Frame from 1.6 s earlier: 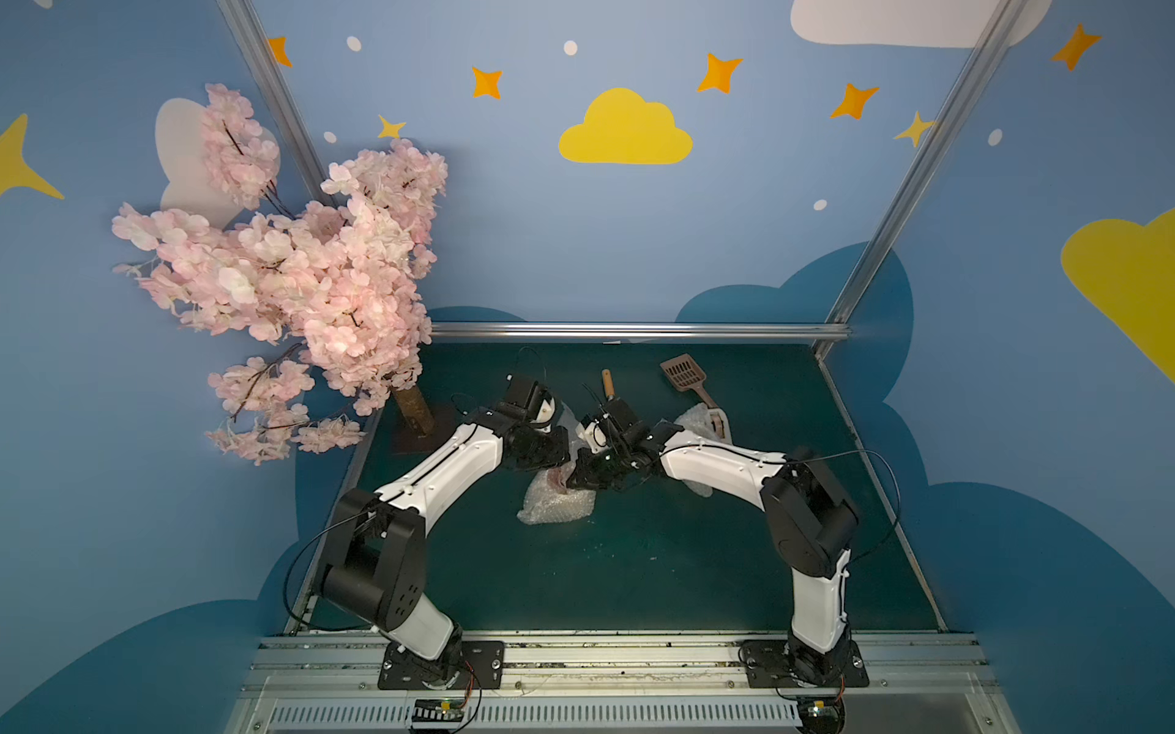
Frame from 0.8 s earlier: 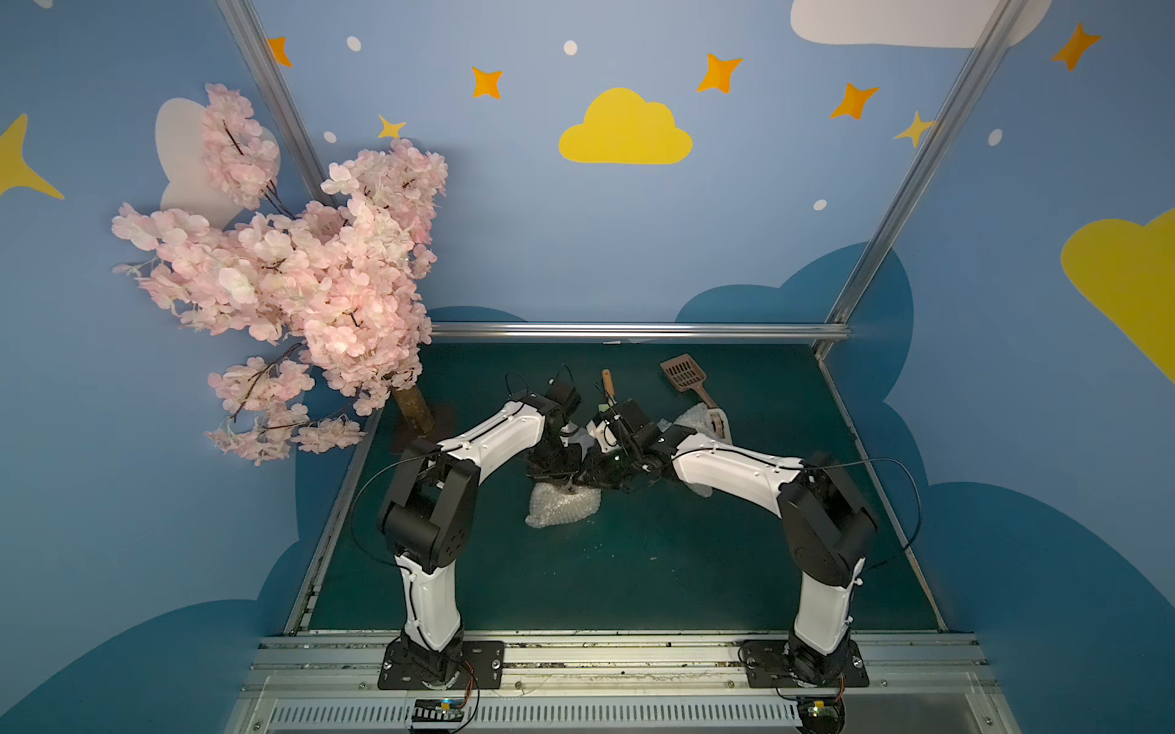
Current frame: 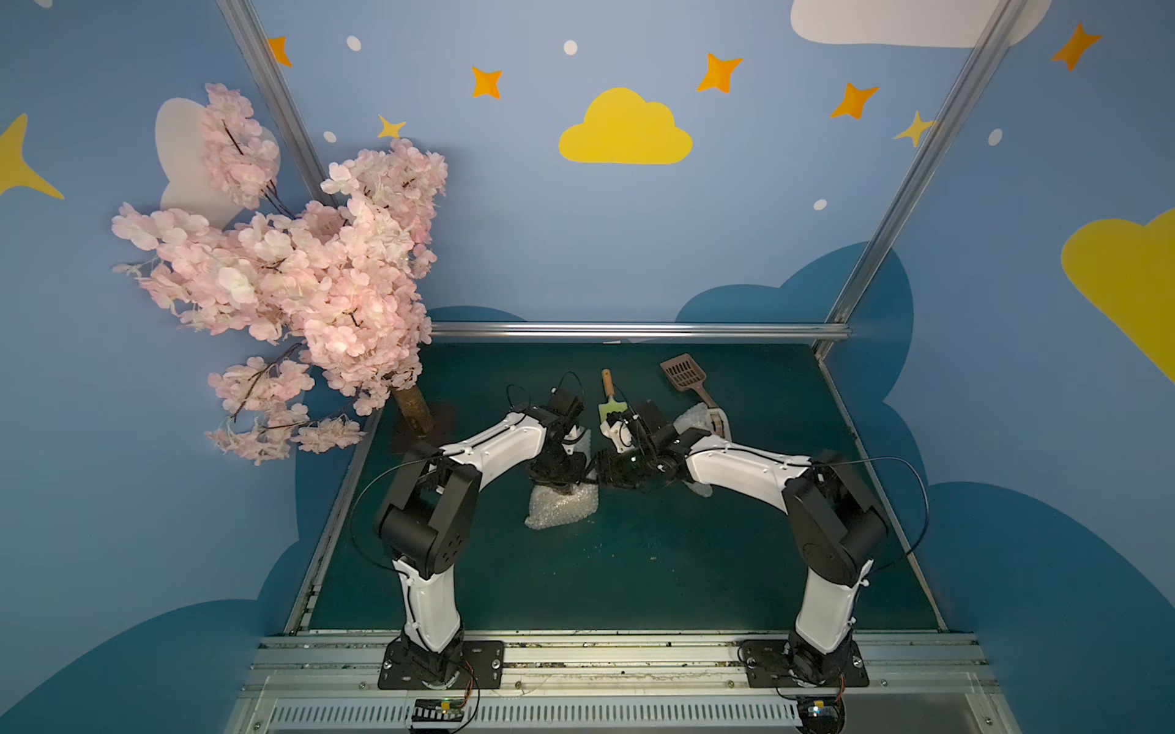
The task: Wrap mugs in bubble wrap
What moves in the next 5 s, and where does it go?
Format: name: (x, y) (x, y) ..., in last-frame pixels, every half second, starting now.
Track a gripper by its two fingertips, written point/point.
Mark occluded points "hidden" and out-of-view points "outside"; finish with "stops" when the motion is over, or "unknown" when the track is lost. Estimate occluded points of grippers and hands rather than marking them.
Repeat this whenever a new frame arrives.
pink mug: (569, 488) (565, 488) (565, 488) (576, 491) (593, 495) (607, 499) stops
bubble wrap sheet: (564, 486) (560, 487) (561, 488) (572, 490) (591, 496) (600, 500) stops
robot's left gripper: (569, 484)/(569, 484) (566, 482)/(567, 482) (555, 476)/(570, 478) (565, 474)/(576, 473) (571, 466)/(589, 462) (545, 463)/(567, 455) (536, 468)/(557, 453) (543, 451)/(558, 435) (554, 454)/(563, 442) (564, 447)/(564, 447) (583, 435)/(583, 435)
robot's right gripper: (581, 479)/(600, 481) (575, 479)/(584, 480) (580, 476)/(585, 477) (591, 479)/(596, 478) (612, 488)/(616, 488) (624, 494)/(627, 492) (625, 495)/(628, 493) (625, 496)/(628, 494) (626, 495)/(629, 493) (626, 494)/(629, 492) (619, 487)/(623, 486)

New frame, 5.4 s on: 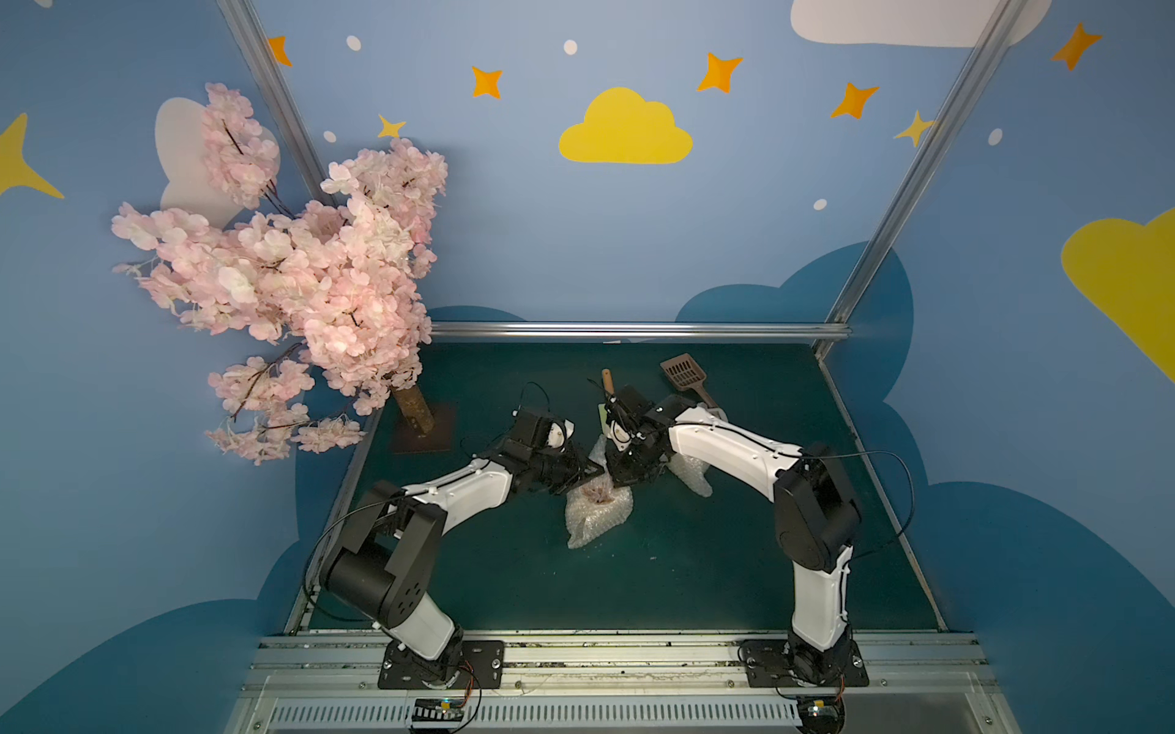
robot's left gripper: (603, 471)/(603, 471) (615, 473)/(615, 473) (608, 485)/(608, 485) (606, 491)/(607, 491) (603, 491)/(603, 491) (601, 490)/(601, 490) (591, 487)/(601, 488) (588, 486)/(600, 487) (593, 489)/(596, 489) (590, 475)/(597, 475) (596, 493)/(602, 493)
robot's right gripper: (615, 484)/(619, 483) (622, 481)/(625, 481) (615, 485)/(629, 485) (614, 460)/(637, 461) (610, 470)/(633, 470) (605, 481)/(624, 479) (603, 479)/(608, 478) (610, 480)/(614, 480) stops

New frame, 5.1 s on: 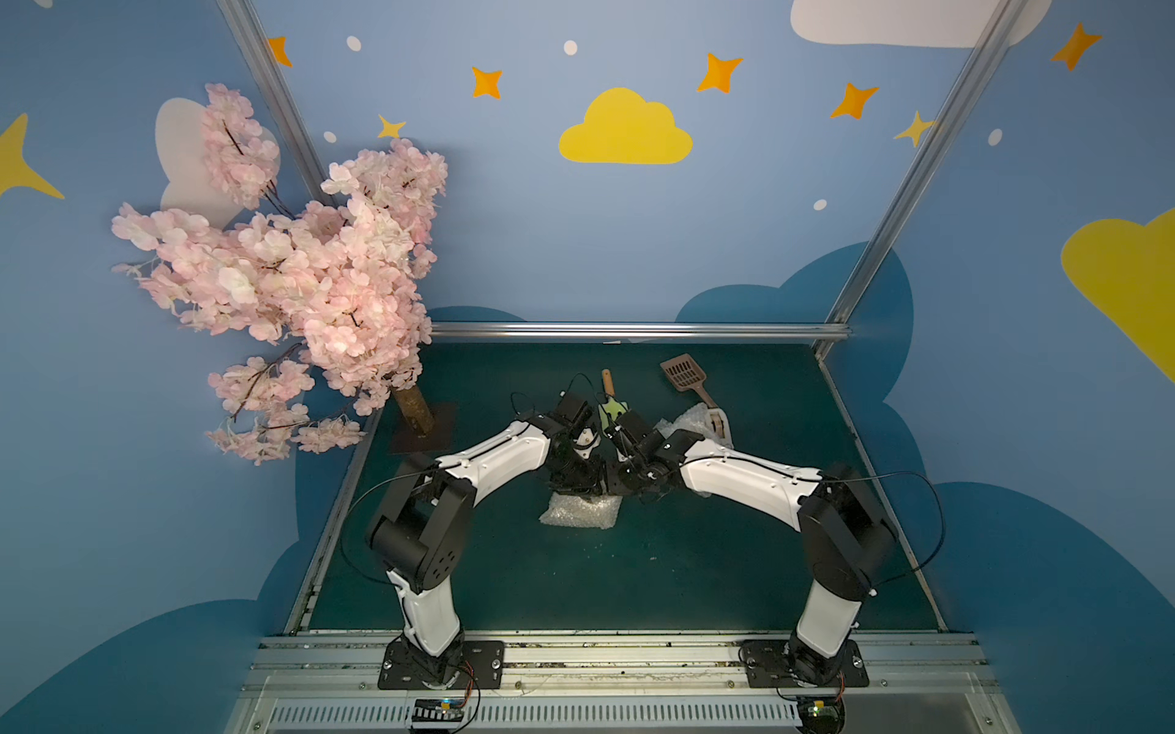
robot's right gripper: (612, 483)/(616, 483) (620, 475)/(646, 471) (706, 442)/(735, 447) (725, 414)/(752, 422) (707, 409)/(733, 414) (703, 415)/(730, 416) (719, 425)/(746, 428) (727, 421)/(755, 428) (726, 440)/(745, 449) stops

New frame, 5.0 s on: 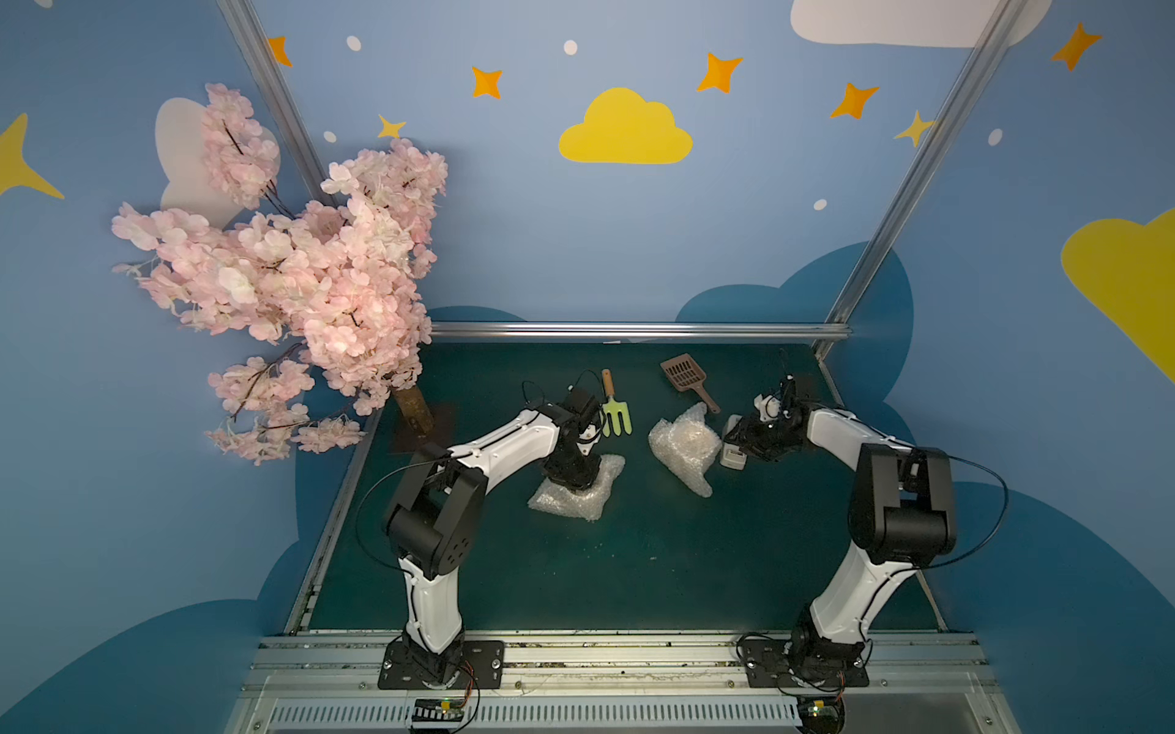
robot's right gripper: (725, 439)/(738, 447) (724, 440)/(732, 446) (731, 445)/(733, 446) (735, 446)/(735, 446) (742, 436)/(742, 436) (741, 430)/(741, 430) (742, 421)/(742, 421) (742, 427)/(742, 427) (727, 460)/(727, 460) (727, 470)/(727, 470) (729, 476)/(729, 476)

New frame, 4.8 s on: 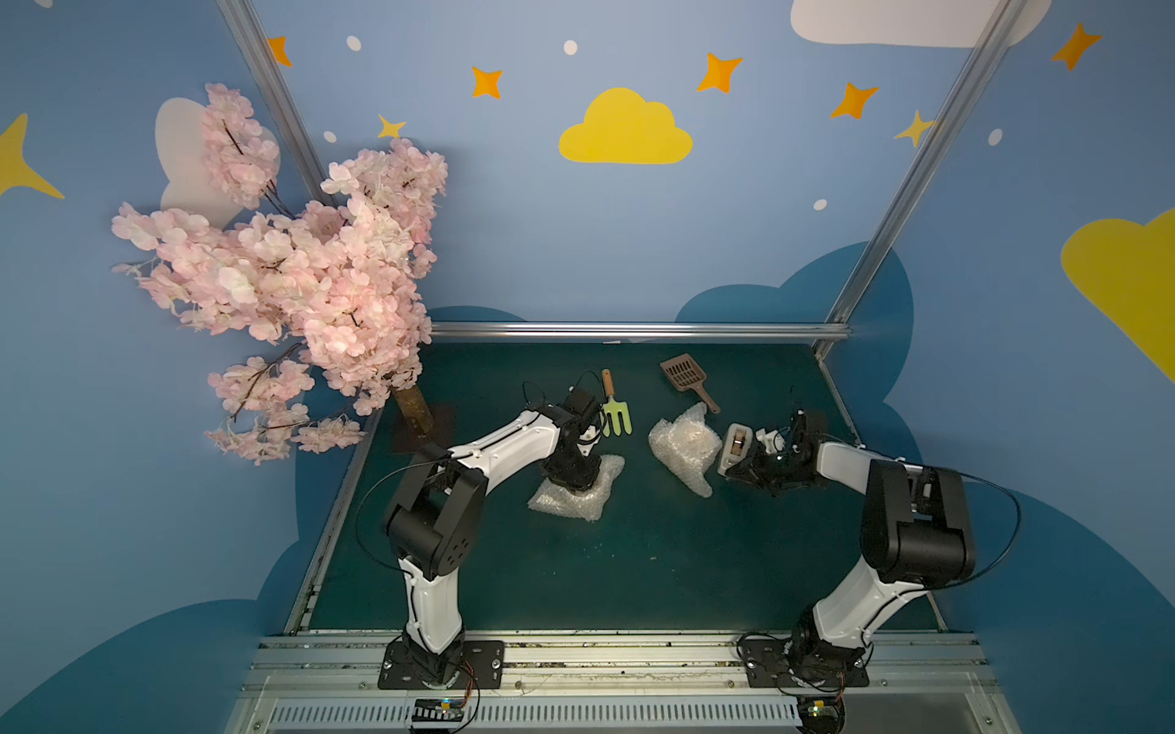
robot's left gripper: (579, 485)/(587, 487) (574, 484)/(588, 487) (574, 479)/(590, 482) (571, 474)/(589, 477) (560, 454)/(591, 457) (528, 452)/(569, 450) (518, 464)/(557, 459) (526, 468)/(563, 462) stops
robot's right gripper: (728, 473)/(728, 473) (732, 483)/(732, 483) (733, 482)/(733, 482) (732, 476)/(732, 476) (718, 457)/(718, 457) (642, 445)/(642, 445) (586, 466)/(586, 466) (578, 479)/(578, 479) (579, 476)/(579, 476) stops

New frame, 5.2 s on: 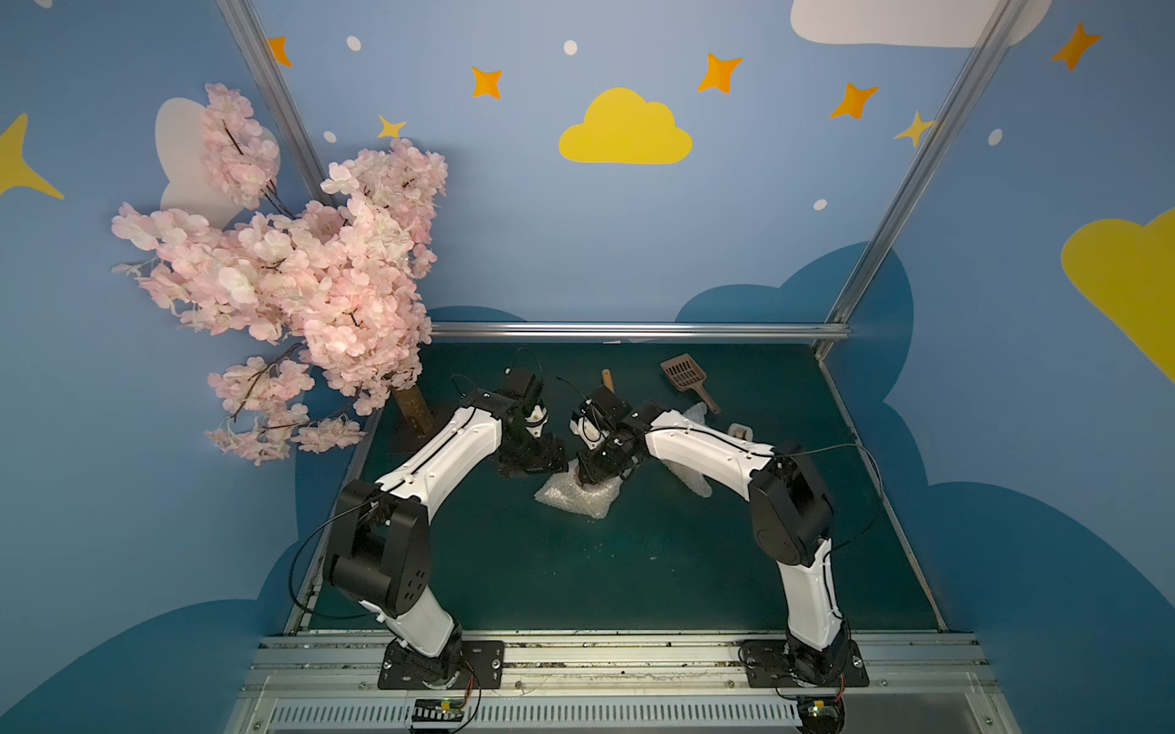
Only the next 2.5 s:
robot's left gripper: (529, 470)/(565, 467) (530, 469)/(565, 465) (505, 462)/(549, 461) (453, 464)/(497, 463) (454, 448)/(495, 448) (459, 446)/(500, 447)
robot's right gripper: (581, 478)/(591, 474) (577, 469)/(590, 463) (607, 454)/(640, 437) (731, 456)/(779, 452) (767, 464)/(813, 471) (756, 447)/(798, 452)

